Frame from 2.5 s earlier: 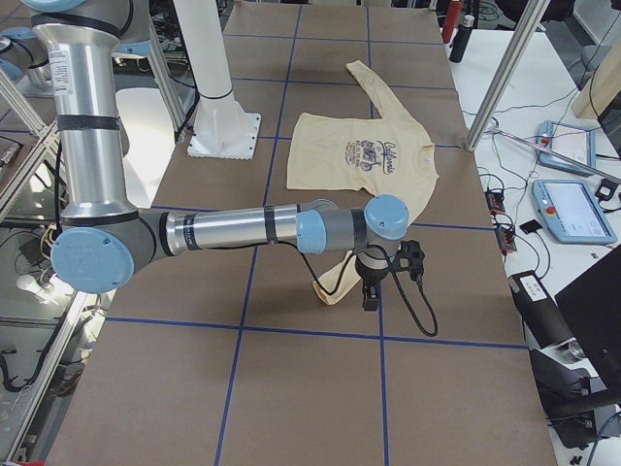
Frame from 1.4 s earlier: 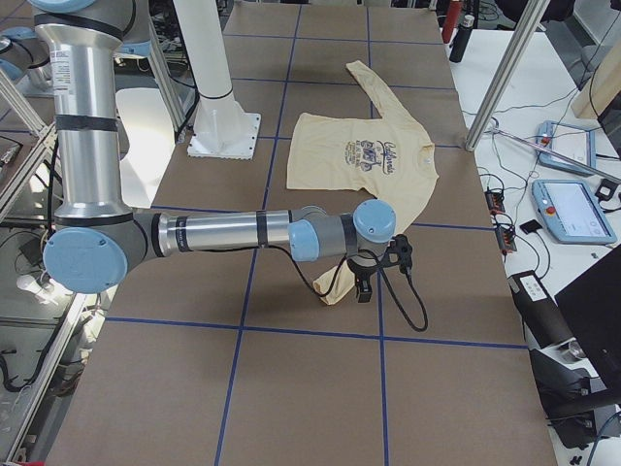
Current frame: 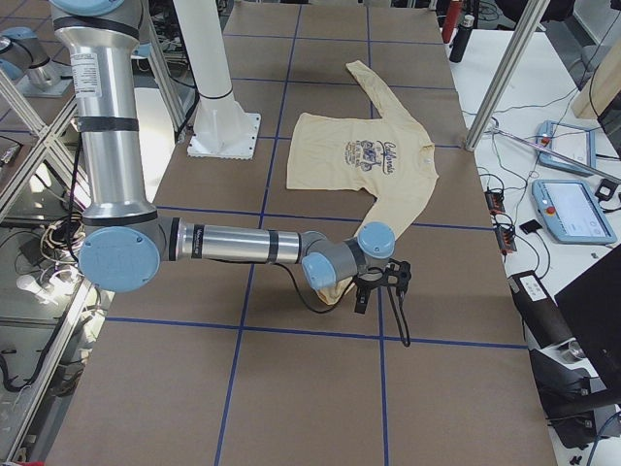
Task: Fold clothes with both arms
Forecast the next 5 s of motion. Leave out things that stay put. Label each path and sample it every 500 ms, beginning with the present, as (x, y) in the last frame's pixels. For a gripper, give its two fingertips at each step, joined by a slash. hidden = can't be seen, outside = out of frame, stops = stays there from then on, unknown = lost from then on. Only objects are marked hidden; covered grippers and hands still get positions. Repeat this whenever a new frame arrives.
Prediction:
cream long-sleeve printed shirt: (372, 165) (372, 165) (372, 165) (372, 165) (372, 165) (371, 165) (370, 163) (369, 161) (367, 155) (366, 152) (365, 149)
robot's right gripper: (366, 282)/(359, 310) (353, 288)/(343, 315) (341, 290)/(332, 316) (335, 291)/(327, 315) (331, 298)/(328, 308) (330, 297)/(330, 297) (345, 255)/(344, 255) (370, 188)/(370, 188) (381, 124)/(381, 124) (392, 92)/(392, 92) (393, 88)/(393, 88)

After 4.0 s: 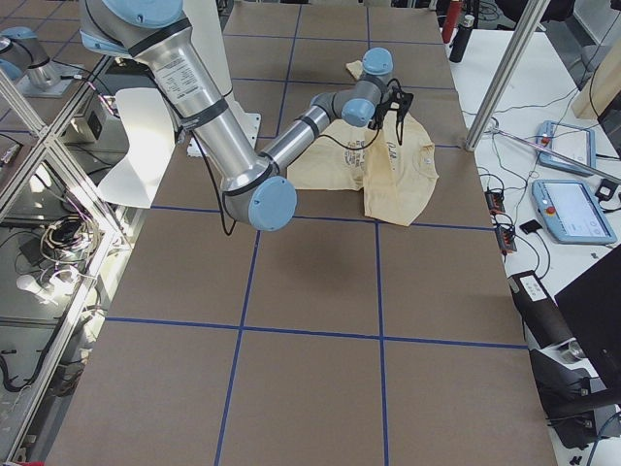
robot's left gripper: outside/(362, 3) outside/(362, 3) outside/(362, 3) (366, 9)/(360, 15) (359, 30)/(355, 35) (361, 47)/(358, 53) (363, 58)/(361, 62) (361, 60)/(359, 64) (359, 62)/(358, 65) (359, 64)/(359, 64) (364, 64)/(364, 64)
robot's right gripper: (381, 128)/(381, 129) (392, 94)/(392, 94) (393, 89)/(393, 89) (395, 84)/(395, 85) (403, 69)/(394, 84) (415, 76)/(403, 94) (413, 95)/(400, 113) (411, 98)/(399, 116) (411, 99)/(398, 117) (411, 102)/(399, 120) (414, 129)/(401, 150)

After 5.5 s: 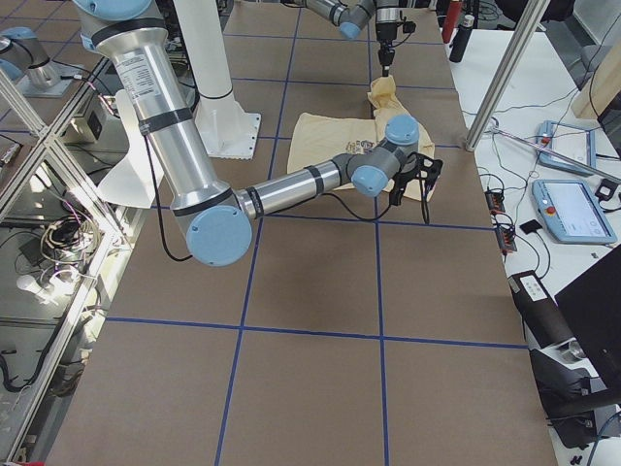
robot's left gripper: (386, 77)/(386, 77) (407, 105)/(408, 105) (415, 127)/(415, 127) (412, 140)/(413, 140) (406, 148)/(406, 148) (403, 151)/(408, 149) (395, 147)/(411, 142) (374, 122)/(384, 121) (358, 76)/(359, 77) (349, 58)/(346, 60) (348, 57)/(346, 58)
robot's right gripper: (409, 180)/(399, 203) (395, 218)/(387, 243) (389, 231)/(382, 256) (388, 234)/(382, 259) (389, 233)/(383, 257) (390, 232)/(383, 257) (388, 214)/(380, 238) (360, 177)/(349, 199) (322, 167)/(309, 186) (302, 173)/(290, 189) (297, 177)/(285, 191)

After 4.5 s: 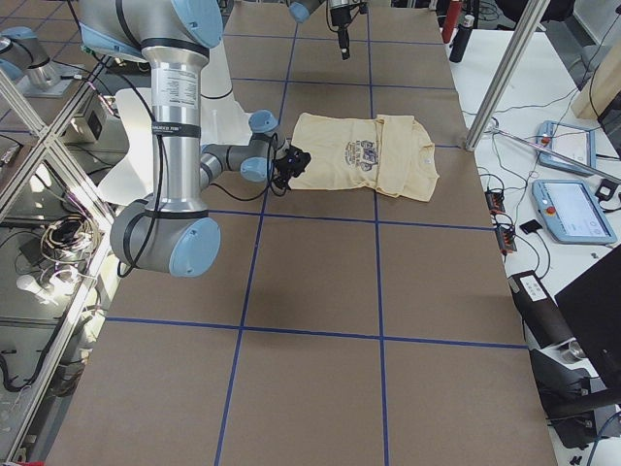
robot's left gripper: (348, 58)/(346, 59) (348, 57)/(346, 58) (348, 58)/(346, 59) (350, 58)/(348, 60) (350, 58)/(348, 60) (348, 62)/(349, 63) (327, 84)/(332, 88) (307, 103)/(312, 109) (305, 112)/(308, 117) (301, 114)/(304, 118) (298, 116)/(300, 119)
robot's right gripper: (302, 173)/(289, 189) (297, 177)/(285, 191) (295, 179)/(284, 191) (293, 182)/(286, 189) (290, 186)/(290, 186) (288, 184)/(288, 184) stops

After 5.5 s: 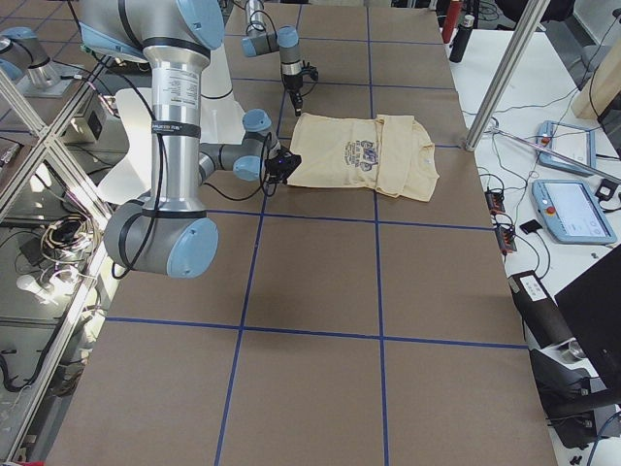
cream long-sleeve printed shirt: (363, 156) (363, 156) (363, 156) (363, 156) (363, 156) (363, 156) (356, 153) (343, 148) (332, 145) (330, 145) (339, 147)
robot's left gripper: (300, 116)/(300, 116) (298, 113)/(300, 115) (299, 114)/(301, 117) (300, 115)/(301, 118) (302, 117)/(302, 119) (303, 114)/(303, 114) (295, 104)/(295, 104) (277, 93)/(277, 93) (273, 84)/(273, 84) (271, 77)/(271, 77) (308, 82)/(308, 82)
robot's right gripper: (286, 183)/(286, 183) (286, 183)/(286, 183) (286, 184)/(286, 184) (286, 184)/(286, 184) (286, 185)/(286, 185) (286, 184)/(286, 184) (283, 185)/(283, 185) (268, 177)/(268, 177) (253, 161)/(253, 161) (248, 152)/(248, 152) (292, 161)/(292, 161)

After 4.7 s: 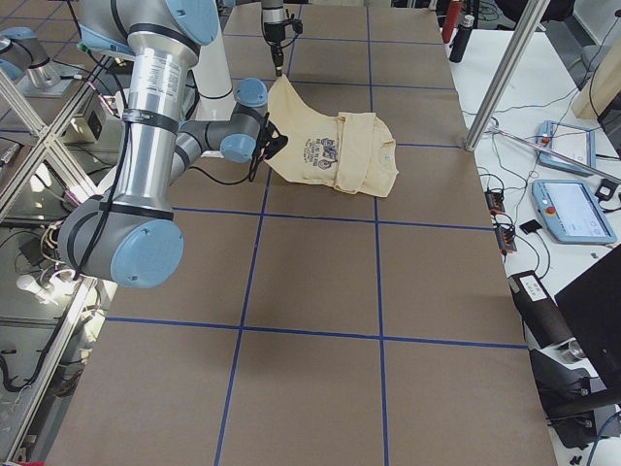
cream long-sleeve printed shirt: (329, 145) (344, 148) (355, 151) stops
robot's left gripper: (278, 77)/(278, 77) (324, 85)/(324, 85) (361, 90)/(361, 90) (377, 103)/(377, 103) (382, 112)/(382, 112) (381, 112)/(383, 113) (382, 103)/(387, 107) (375, 93)/(379, 95) stops
robot's right gripper: (257, 154)/(257, 154) (311, 163)/(311, 163) (356, 176)/(356, 176) (374, 185)/(374, 185) (384, 190)/(384, 190) (388, 189)/(388, 189) (388, 179)/(386, 182) (353, 161)/(343, 173) (331, 168)/(319, 177) (328, 172)/(315, 178) (327, 177)/(315, 184)

